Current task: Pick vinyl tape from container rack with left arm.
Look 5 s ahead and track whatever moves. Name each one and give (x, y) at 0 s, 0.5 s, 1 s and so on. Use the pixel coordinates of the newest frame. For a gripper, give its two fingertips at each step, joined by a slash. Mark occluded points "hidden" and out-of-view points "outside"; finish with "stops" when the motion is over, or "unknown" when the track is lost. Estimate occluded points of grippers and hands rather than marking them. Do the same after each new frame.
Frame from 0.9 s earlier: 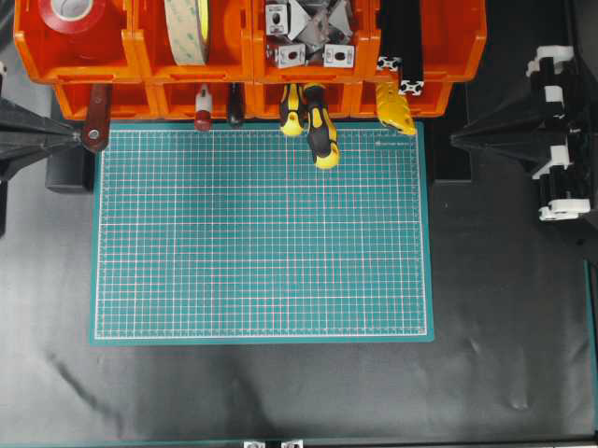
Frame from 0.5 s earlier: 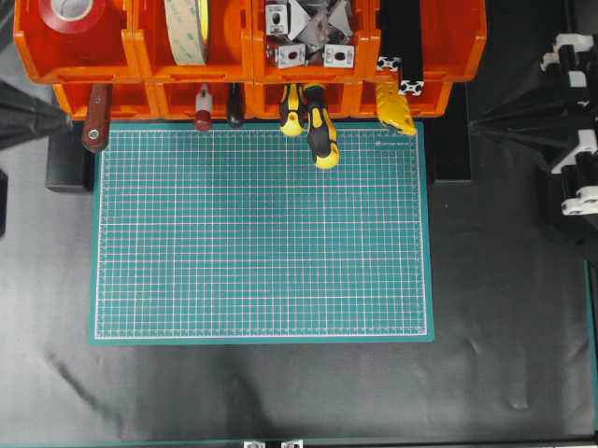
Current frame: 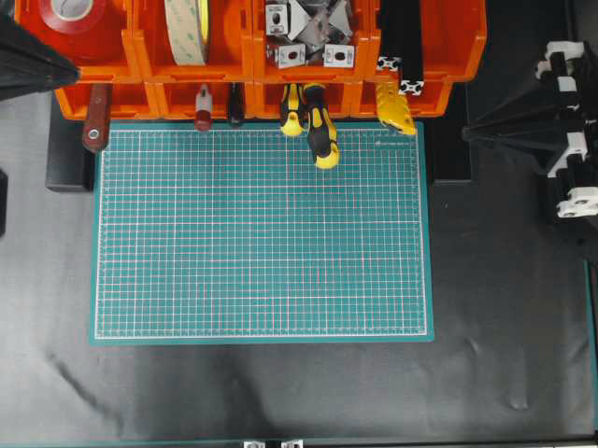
red vinyl tape roll: (72, 5) (72, 5) (72, 5) (72, 5) (72, 5) hidden hidden (20, 28) (82, 200) (171, 282) (212, 257)
robot's left gripper: (81, 72)/(82, 80) (79, 44)/(78, 52) outside/(71, 81) (77, 3)/(73, 83) (91, 8)/(88, 84) (89, 23)/(87, 65) (90, 21)/(88, 45) (40, 24)/(38, 53) (68, 216)/(61, 244) (184, 302)/(177, 324) (213, 269)/(209, 288)
robot's right gripper: (474, 134)/(472, 123) (473, 143)/(471, 132) (473, 146)/(471, 135) (474, 150)/(472, 139) (474, 150)/(472, 139) (474, 150)/(472, 140) (474, 152)/(472, 141) (475, 155)/(473, 144) (482, 152)/(479, 141) stops

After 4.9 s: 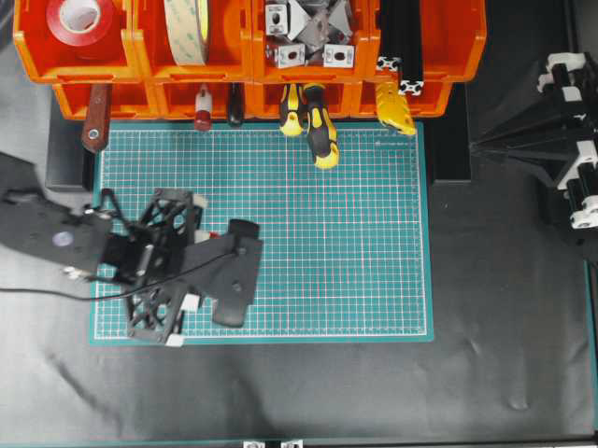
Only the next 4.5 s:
red vinyl tape roll: (211, 257) (221, 256) (228, 257) hidden (228, 258) stops
robot's left gripper: (212, 271)/(208, 290) (221, 270)/(216, 288) (228, 255)/(218, 298) (227, 244)/(213, 306) (156, 221)/(138, 295) (84, 194)/(56, 273) (57, 178)/(27, 257) (59, 175)/(30, 254) (59, 174)/(31, 252) (62, 171)/(35, 249)

